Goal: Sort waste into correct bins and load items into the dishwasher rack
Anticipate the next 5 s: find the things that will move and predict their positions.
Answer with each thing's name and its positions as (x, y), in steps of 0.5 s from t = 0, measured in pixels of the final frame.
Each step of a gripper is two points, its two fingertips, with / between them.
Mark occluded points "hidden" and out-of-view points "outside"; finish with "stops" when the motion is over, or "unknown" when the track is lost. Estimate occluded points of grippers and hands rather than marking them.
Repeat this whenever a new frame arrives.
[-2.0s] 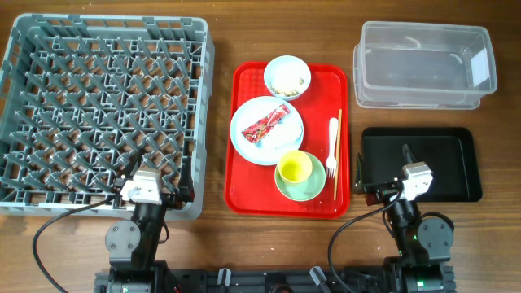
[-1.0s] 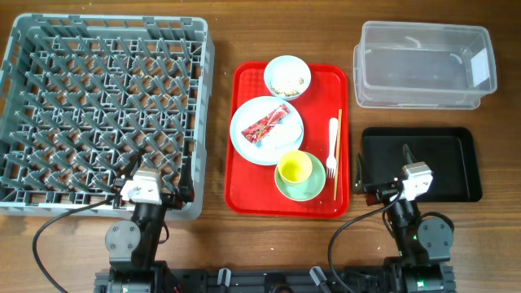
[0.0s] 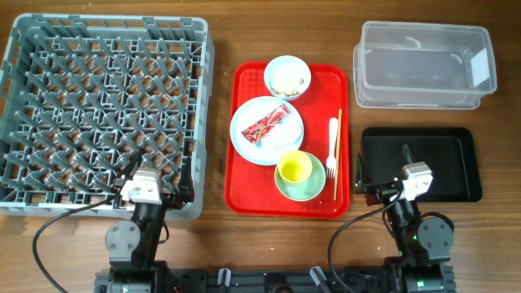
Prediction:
small light blue bowl: (287, 77) (287, 77) (287, 77) (287, 77) (287, 77) (287, 77) hidden hidden (294, 73) (301, 66) (389, 84)
rice and food scraps: (287, 83) (287, 83) (287, 83) (287, 83) (287, 83) (287, 83) hidden hidden hidden (304, 70) (391, 91)
robot's right gripper: (359, 154)/(403, 145) (360, 153)/(403, 144) (394, 167)/(447, 146) (349, 63)/(397, 31) (269, 34)/(295, 4) (241, 59)/(262, 49) (255, 73)/(269, 69) (264, 82)/(268, 81) (278, 80)/(279, 80) (280, 71)/(281, 71) (368, 72)/(369, 72)

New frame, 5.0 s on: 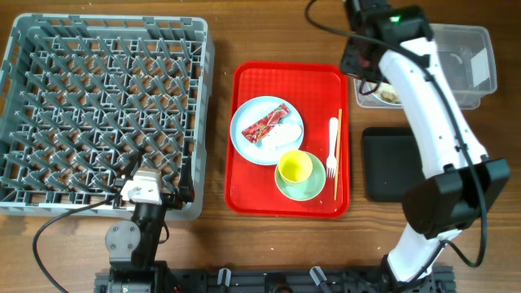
small light blue bowl: (389, 84) (439, 116) (405, 155) (419, 146) (426, 140) (424, 138) (412, 120) (376, 81) (340, 53) (319, 58) (309, 79)
rice and food scraps: (391, 91) (440, 121) (409, 157) (419, 165) (424, 170) stops
robot's right gripper: (368, 72)/(369, 72) (417, 102)/(418, 103) (390, 135)/(390, 136) (421, 129)/(421, 129) (425, 131)/(425, 131) (438, 124)/(437, 124) (441, 115)/(441, 115) (377, 65)/(377, 65) (330, 25)/(330, 25) (285, 61)/(286, 61) (287, 78)/(287, 78)

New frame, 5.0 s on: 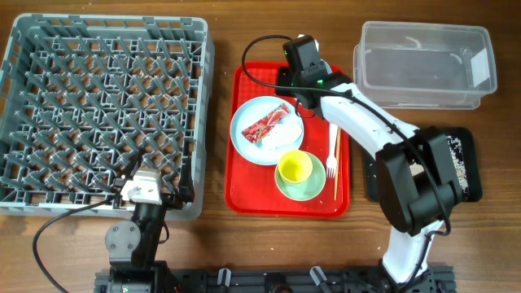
small light blue bowl: (309, 79) (300, 81) (300, 81) (300, 81) (298, 81) (294, 80) (292, 80) (289, 80) (261, 61) (186, 27) (136, 48)
robot's left gripper: (141, 153)/(185, 158) (144, 147)/(189, 156) (161, 111)/(203, 128) (208, 44)/(242, 53) (275, 30)/(310, 53) (299, 58)/(323, 76) (306, 85)/(323, 100) (307, 92)/(307, 92) (302, 85)/(302, 85) (215, 33)/(215, 33) (153, 31)/(153, 31)
robot's right gripper: (287, 78)/(287, 78) (276, 80)/(284, 81) (355, 8)/(393, 27) (493, 33)/(519, 71) (501, 35)/outside stops

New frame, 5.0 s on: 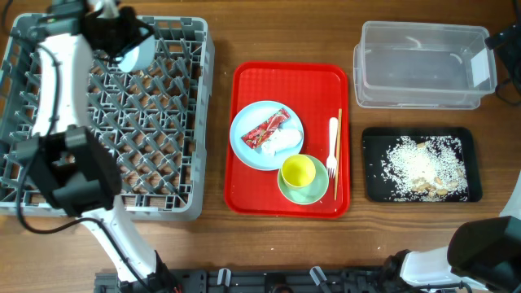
small light blue bowl: (136, 48) (128, 60) (132, 60) (132, 65) (127, 72) (118, 81) (126, 92) stops
robot's left gripper: (153, 31)/(153, 31) (131, 39)/(131, 39) (133, 35)/(133, 35) (144, 44)/(144, 44) (119, 70)/(122, 59) (68, 83)/(84, 65) (143, 68)/(151, 64) (261, 97)/(273, 99) (216, 91)/(227, 90) (86, 93)/(119, 64) (73, 101)/(101, 66)
robot's right gripper: (501, 35)/outside (501, 35)/outside (501, 35)/outside (501, 35)/outside (501, 35)/outside (501, 35)/outside (501, 35)/outside (501, 35)/outside (501, 35)/outside (502, 30)/(516, 75) (286, 51)/(322, 56)

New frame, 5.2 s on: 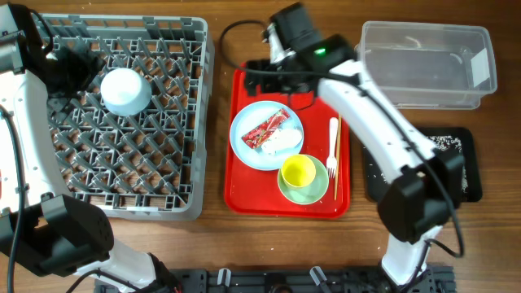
red snack wrapper: (265, 129) (265, 129) (265, 129) (265, 131) (286, 116) (351, 65) (392, 64) (393, 77) stops
crumpled white napkin: (282, 140) (282, 140) (282, 140) (279, 140) (277, 139) (275, 138) (275, 138) (275, 138) (275, 138) (275, 138) (318, 122)
robot's right gripper: (246, 84)/(282, 83) (248, 126)/(269, 128) (252, 129)/(272, 131) (259, 134)/(269, 135) (262, 130)/(262, 130) (340, 50)/(340, 50) (378, 14)/(402, 47) (250, 93)/(281, 94) (262, 131)/(285, 131) (268, 138)/(286, 138) (273, 135)/(274, 135)

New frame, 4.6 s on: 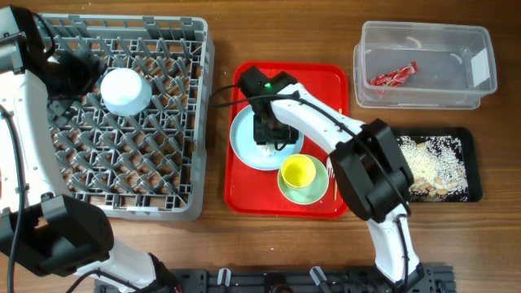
crumpled white napkin: (275, 138) (329, 118) (383, 97) (436, 77) stops
robot's left gripper: (76, 108)/(104, 73) (75, 109)/(103, 74) (75, 109)/(103, 74) (75, 109)/(103, 74) (170, 82)/(204, 64) (253, 94)/(281, 94) (255, 98)/(285, 100) (303, 161)/(335, 181) (304, 171)/(323, 187) (310, 180)/(310, 180) (311, 172)/(311, 172)
robot's right gripper: (269, 141)/(286, 141) (270, 123)/(270, 123) (399, 31)/(409, 41) (382, 19)/(405, 38) outside/(467, 17) outside/(508, 28) stops

